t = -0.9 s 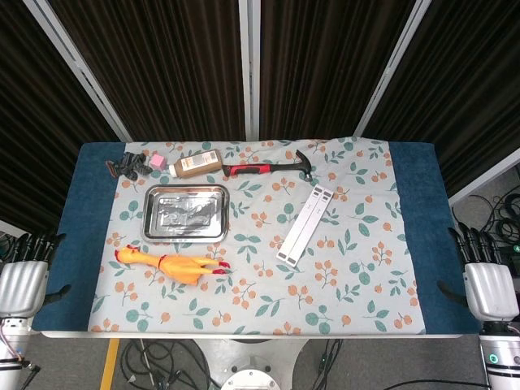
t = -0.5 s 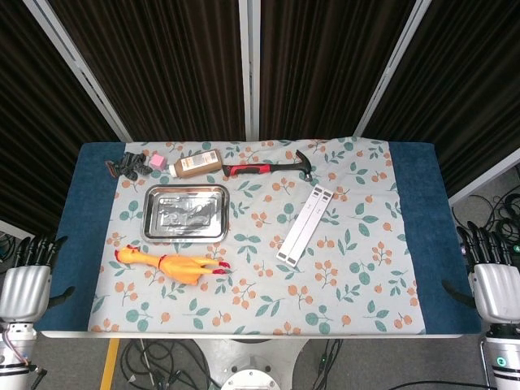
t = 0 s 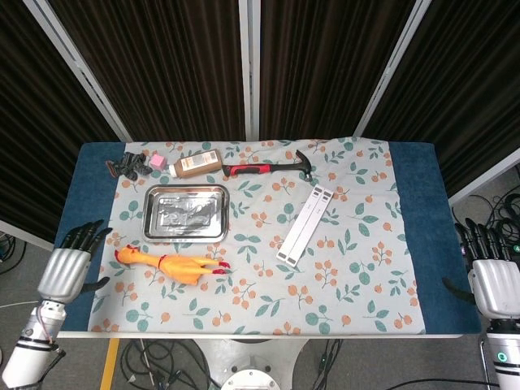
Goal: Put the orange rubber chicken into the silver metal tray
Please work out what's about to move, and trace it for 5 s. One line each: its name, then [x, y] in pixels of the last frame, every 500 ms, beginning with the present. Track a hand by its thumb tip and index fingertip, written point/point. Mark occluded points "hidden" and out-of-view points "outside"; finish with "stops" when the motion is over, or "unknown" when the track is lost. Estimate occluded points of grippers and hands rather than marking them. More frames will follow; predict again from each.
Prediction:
orange rubber chicken: [173, 266] [173, 266] [174, 264] [175, 265] [175, 265] [179, 267] [188, 262] [224, 244] [232, 236] stops
left robot hand: [109, 278]/[112, 228] [139, 278]/[149, 241] [149, 273]/[155, 251] [150, 270]/[158, 245] [151, 269]/[156, 253] [151, 279]/[155, 265] [162, 275]/[162, 263] [195, 255]/[196, 242] [205, 246]/[205, 232] [206, 243]/[206, 230] [207, 242]/[207, 228]
right robot hand: [443, 278]/[455, 223] [442, 277]/[454, 223] [443, 278]/[455, 223] [443, 279]/[456, 224] [446, 279]/[458, 225] [442, 281]/[454, 226] [409, 281]/[409, 225] [335, 277]/[303, 225] [276, 257]/[242, 217] [263, 248]/[231, 209] [258, 244]/[235, 217]

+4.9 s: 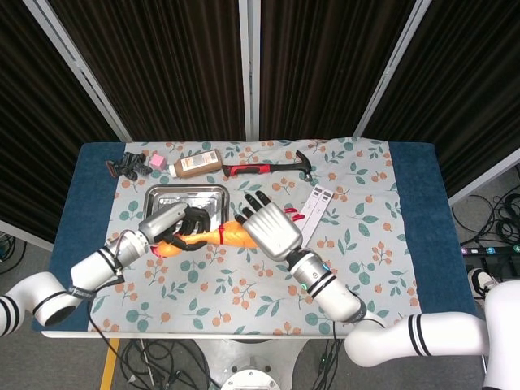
orange rubber chicken: [232, 234] [232, 234] [233, 234] [232, 229] [230, 226] [231, 228] [228, 227] [212, 217] [195, 208] [186, 210] [179, 211]
left robot hand: [206, 242]/[207, 228] [207, 242]/[208, 228] [207, 239]/[208, 226] [207, 236]/[207, 224] [207, 234]/[206, 222] [207, 235]/[206, 222] [204, 233]/[203, 221] [191, 226]/[188, 214] [175, 219]/[171, 209] [169, 223]/[166, 199] [167, 227]/[164, 182]
right robot hand: [258, 245]/[236, 217] [256, 244]/[233, 217] [260, 245]/[237, 216] [257, 241]/[234, 211] [253, 238]/[232, 210] [255, 241]/[232, 213] [261, 244]/[233, 208] [287, 248]/[256, 196] [324, 247]/[298, 193] [343, 244]/[321, 188] [349, 242]/[329, 186]

